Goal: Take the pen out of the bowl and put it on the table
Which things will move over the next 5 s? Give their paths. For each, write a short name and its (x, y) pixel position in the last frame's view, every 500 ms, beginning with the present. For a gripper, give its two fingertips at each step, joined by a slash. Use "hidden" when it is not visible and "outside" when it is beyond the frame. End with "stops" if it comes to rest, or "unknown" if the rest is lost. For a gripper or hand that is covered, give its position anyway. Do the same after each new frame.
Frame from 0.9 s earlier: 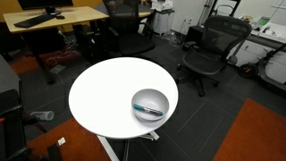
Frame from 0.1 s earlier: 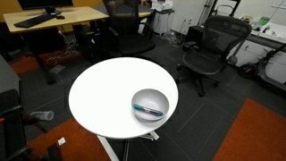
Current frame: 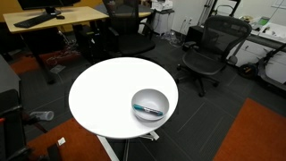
gripper: (75, 2)/outside (102, 33)/(91, 21) (115, 53)/(111, 37) (129, 70)/(129, 52) (138, 85)/(139, 68) (142, 94)/(143, 77) (147, 103)/(148, 87) (148, 111)/(149, 94) (150, 114)/(151, 98) (151, 116)/(151, 101) (151, 114)/(151, 107)

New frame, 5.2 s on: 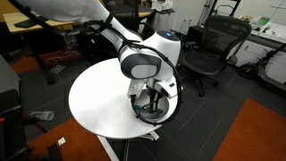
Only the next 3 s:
teal marker pen: (148, 109) (153, 102) (151, 82) (135, 69) (124, 68) (121, 79) (122, 86)
gripper: (152, 112)/(152, 109) (156, 106)/(156, 103) (155, 86)/(155, 83) (137, 67)/(137, 64) (127, 70)/(127, 68) (124, 82)/(124, 80) (125, 89)/(125, 87)

